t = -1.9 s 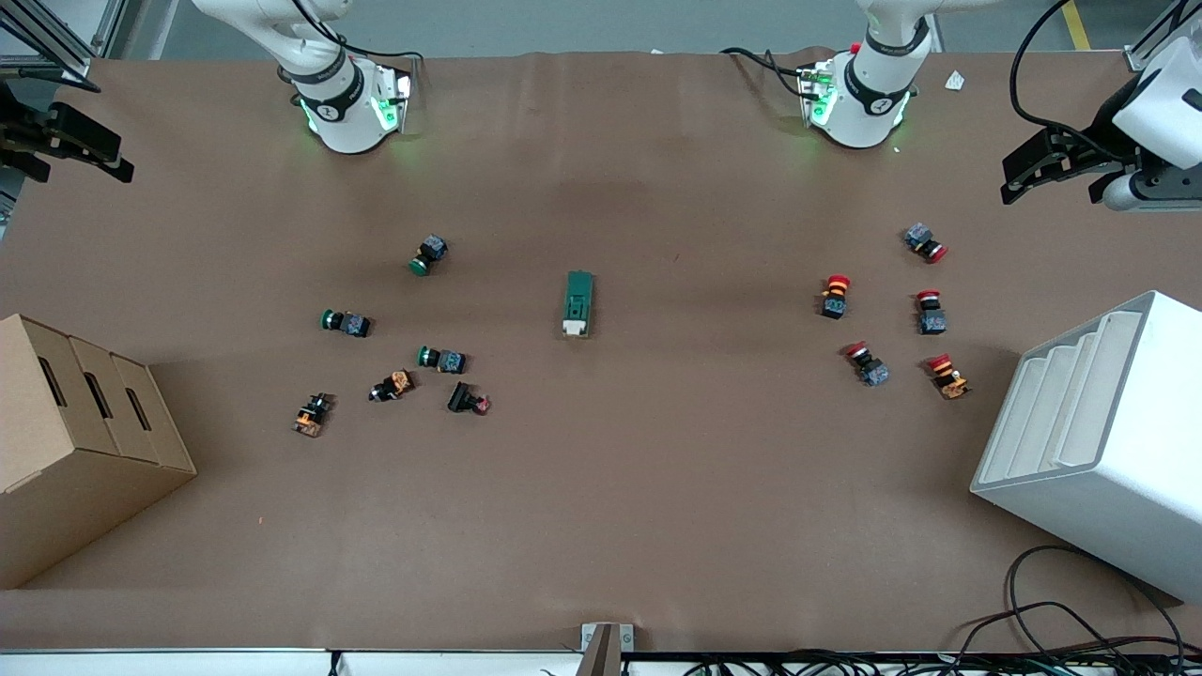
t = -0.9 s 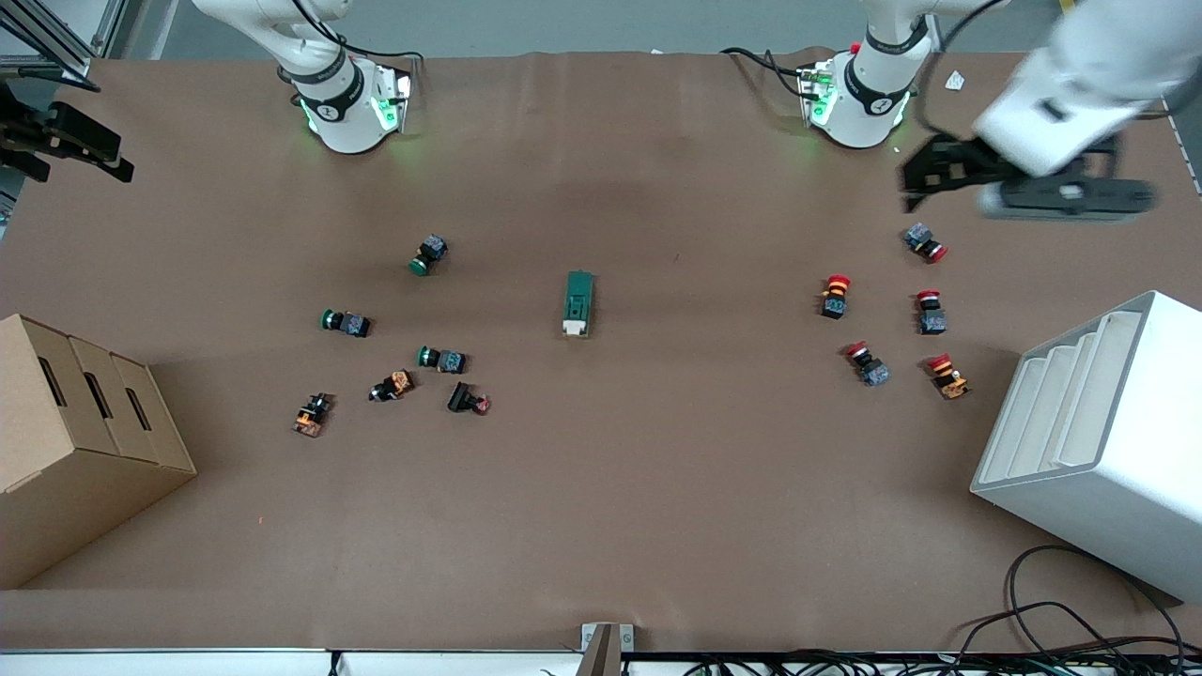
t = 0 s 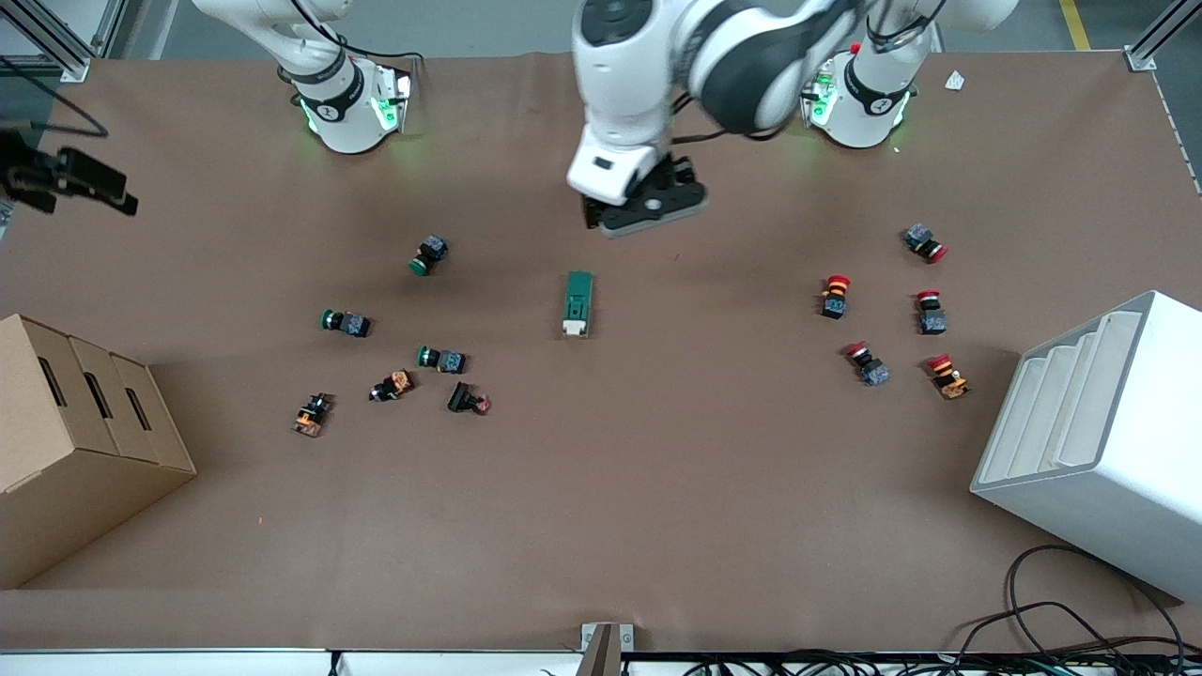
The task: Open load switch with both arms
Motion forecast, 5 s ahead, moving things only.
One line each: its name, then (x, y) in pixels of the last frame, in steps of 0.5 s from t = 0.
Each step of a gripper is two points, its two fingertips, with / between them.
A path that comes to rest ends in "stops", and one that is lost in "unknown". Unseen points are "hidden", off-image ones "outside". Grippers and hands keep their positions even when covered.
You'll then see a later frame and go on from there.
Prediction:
robot's left gripper: (612, 234)/(672, 216) (561, 248)/(608, 228) (557, 257)/(601, 242) (560, 261)/(606, 256) (551, 266)/(596, 268) (556, 270)/(600, 272) stops
robot's right gripper: (57, 206)/(134, 208) (70, 248)/(144, 251) (147, 284)/(213, 297) (353, 292)/(401, 330) (487, 304)/(511, 352) (552, 303)/(566, 351) (556, 299)/(570, 345) (561, 281)/(575, 327) (556, 258)/(572, 305) (556, 247)/(573, 294) (563, 234)/(581, 279)

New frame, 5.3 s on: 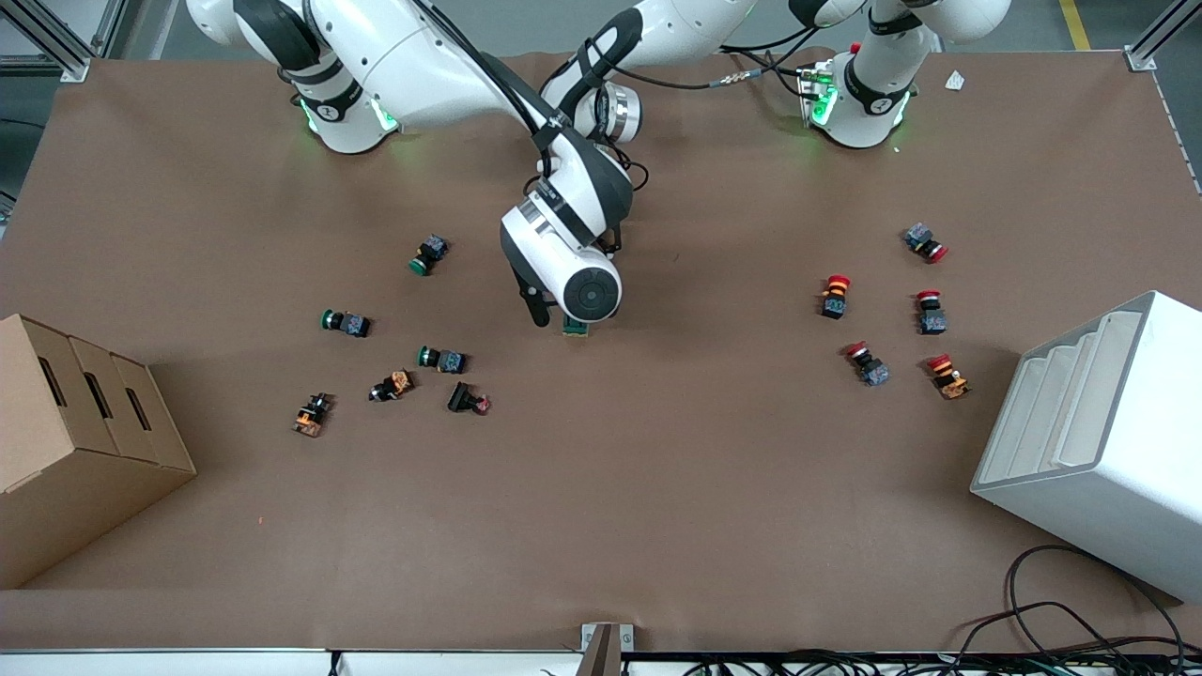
robot's left gripper: (559, 272)/(603, 273) (559, 272)/(603, 273) (559, 272)/(603, 273) (559, 269)/(603, 270) (554, 257)/(602, 249) (585, 281)/(643, 264) (733, 337)/(797, 311) (902, 338)/(976, 320) (1015, 270)/(1095, 264) (1000, 207)/(1081, 203) (1007, 208)/(1089, 207)
robot's right gripper: (563, 231)/(581, 276) (564, 232)/(581, 276) (561, 237)/(579, 281) (463, 290)/(503, 328) (294, 335)/(355, 352) (163, 333)/(232, 334) (114, 323)/(185, 328) (111, 318)/(183, 322) (107, 290)/(180, 293) (85, 248)/(161, 252) (70, 194)/(148, 197)

